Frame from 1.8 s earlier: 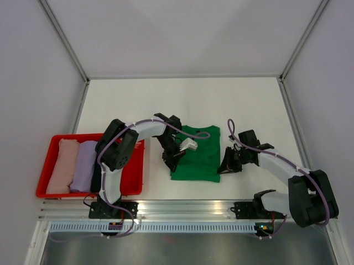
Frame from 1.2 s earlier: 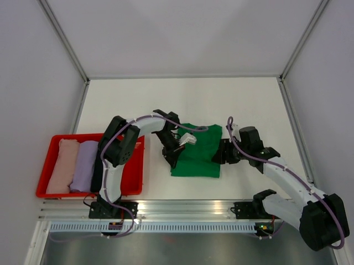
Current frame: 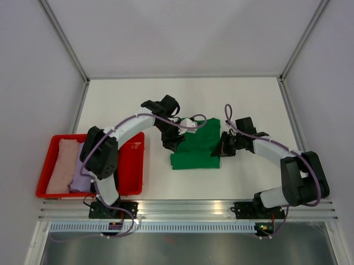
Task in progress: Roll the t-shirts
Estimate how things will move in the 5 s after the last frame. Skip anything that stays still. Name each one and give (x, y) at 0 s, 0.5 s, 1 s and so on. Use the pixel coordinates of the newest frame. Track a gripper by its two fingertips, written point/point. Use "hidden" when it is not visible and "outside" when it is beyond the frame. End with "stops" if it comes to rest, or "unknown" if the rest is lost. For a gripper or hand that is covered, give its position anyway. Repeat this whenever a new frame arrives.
green t-shirt: (197, 145) (198, 142) (200, 140) (201, 138) (201, 139) (202, 139) (201, 139) (193, 143) (193, 144) (193, 146) (195, 147)
robot's left gripper: (176, 143)/(176, 151) (187, 154)/(186, 164) (182, 150)/(183, 156) (183, 147)/(184, 155) (183, 148)/(183, 160) (181, 154)/(181, 162) (182, 156)/(182, 156) (175, 164)/(175, 164) (175, 164)/(175, 164) (174, 163)/(174, 165) (170, 149)/(169, 156)
robot's right gripper: (212, 155)/(212, 155) (214, 152)/(214, 152) (219, 144)/(221, 145) (208, 154)/(208, 154) (207, 153)/(207, 153) (209, 152)/(209, 152) (211, 137)/(219, 132) (211, 168)/(217, 151) (210, 169)/(212, 152) (211, 162)/(211, 162) (212, 166)/(212, 166)

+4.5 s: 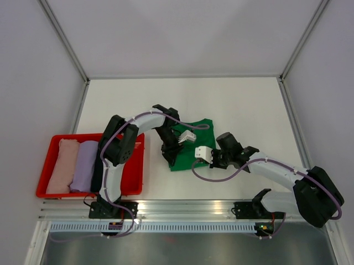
green t-shirt: (193, 146) (195, 147) (196, 146) (197, 145) (198, 144) (195, 144) (194, 150) (196, 158) stops
robot's left gripper: (174, 161)/(173, 166) (170, 147)/(170, 155) (173, 151)/(173, 163) (177, 152)/(177, 166) (177, 157)/(177, 157) (173, 159)/(173, 159) (171, 161)/(171, 161) (175, 159)/(175, 159) (181, 140)/(181, 148) (187, 141)/(193, 146) (188, 138)/(192, 140)
robot's right gripper: (211, 163)/(211, 163) (213, 166)/(213, 166) (213, 163)/(213, 163) (211, 162)/(211, 162) (211, 162)/(211, 162) (207, 155)/(207, 155) (206, 165)/(206, 165) (210, 175)/(210, 175) (213, 180)/(213, 180) stops

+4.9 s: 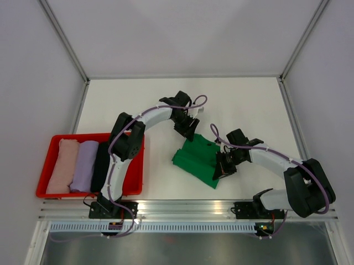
green t-shirt: (198, 160) (196, 158) (186, 150) (187, 151) (187, 151) (188, 151) (189, 152) (188, 150) (188, 152) (187, 154) (188, 156)
robot's left gripper: (187, 137)/(192, 141) (185, 139)/(185, 139) (168, 135)/(168, 135) (167, 133)/(169, 134) (165, 118)/(172, 121) (165, 141)/(172, 145) (165, 150)/(170, 154) (167, 150)/(172, 154) (170, 157)/(171, 159) (168, 165)/(170, 168) (171, 170)/(171, 174)
robot's right gripper: (214, 179)/(214, 179) (212, 177)/(212, 177) (204, 167)/(204, 167) (205, 171)/(205, 171) (205, 171)/(205, 171) (206, 170)/(206, 170) (207, 168)/(207, 168) (206, 165)/(211, 164) (203, 164)/(208, 163) (204, 168)/(206, 167) (205, 166)/(210, 165)

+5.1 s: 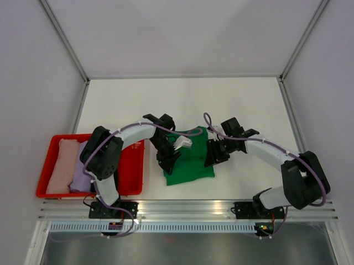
green t-shirt: (189, 156) (189, 156) (190, 157) (190, 159) (190, 161) (191, 162) stops
robot's left gripper: (170, 169)/(171, 174) (167, 168)/(169, 177) (170, 172)/(170, 172) (174, 173)/(174, 173) (169, 173)/(169, 178) (170, 138)/(175, 144) (168, 134)/(176, 139) (174, 139)/(180, 143) (178, 143)/(178, 143) (177, 140)/(177, 140) (174, 130)/(179, 136)
robot's right gripper: (205, 165)/(210, 164) (201, 163)/(206, 162) (205, 166)/(205, 166) (211, 174)/(211, 174) (208, 170)/(213, 170) (207, 151)/(209, 151) (187, 168)/(191, 163) (184, 178)/(188, 171) (183, 182)/(186, 177) (183, 183)/(185, 178) (182, 167)/(185, 161)

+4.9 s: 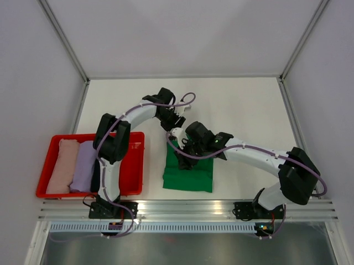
green t-shirt: (189, 163) (189, 163) (189, 163) (189, 163) (189, 163) (189, 162) (191, 159) (192, 157) (193, 156) (195, 155) (194, 159)
robot's left gripper: (174, 132)/(179, 137) (164, 124)/(168, 133) (165, 169)/(161, 186) (172, 185)/(165, 198) (170, 180)/(165, 191) (167, 182)/(167, 182) (170, 171)/(170, 171) (171, 164)/(171, 164) (171, 162)/(171, 162) (171, 162)/(171, 162) (168, 167)/(168, 167)
robot's right gripper: (179, 168)/(183, 162) (205, 170)/(212, 168) (207, 178)/(214, 178) (206, 181)/(210, 181) (205, 182)/(209, 182) (203, 180)/(206, 179) (204, 176)/(209, 175) (202, 162)/(207, 155) (206, 186)/(205, 175) (204, 181)/(204, 175) (204, 180)/(204, 180)

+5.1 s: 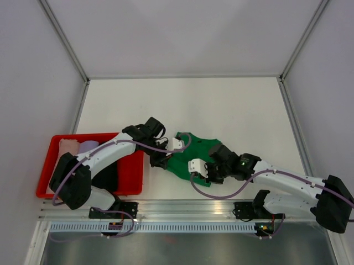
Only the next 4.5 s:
green t-shirt: (194, 160) (190, 163) (190, 158) (190, 157) (190, 157) (190, 157) (191, 156) (191, 156) (189, 168) (189, 165)
robot's left gripper: (167, 168)/(167, 168) (167, 164)/(167, 164) (168, 154)/(168, 154) (169, 153)/(169, 153) (170, 152)/(170, 152) (170, 152)/(170, 152) (165, 145)/(169, 153) (172, 152)/(174, 156) (170, 166)/(170, 166) (170, 163)/(170, 163)
robot's right gripper: (205, 181)/(205, 181) (206, 175)/(206, 175) (208, 167)/(209, 164) (202, 153)/(210, 147) (186, 163)/(195, 153) (188, 164)/(190, 162) (190, 161)/(191, 161) (190, 161)/(190, 161) (188, 174)/(188, 173) (200, 164)/(202, 162)

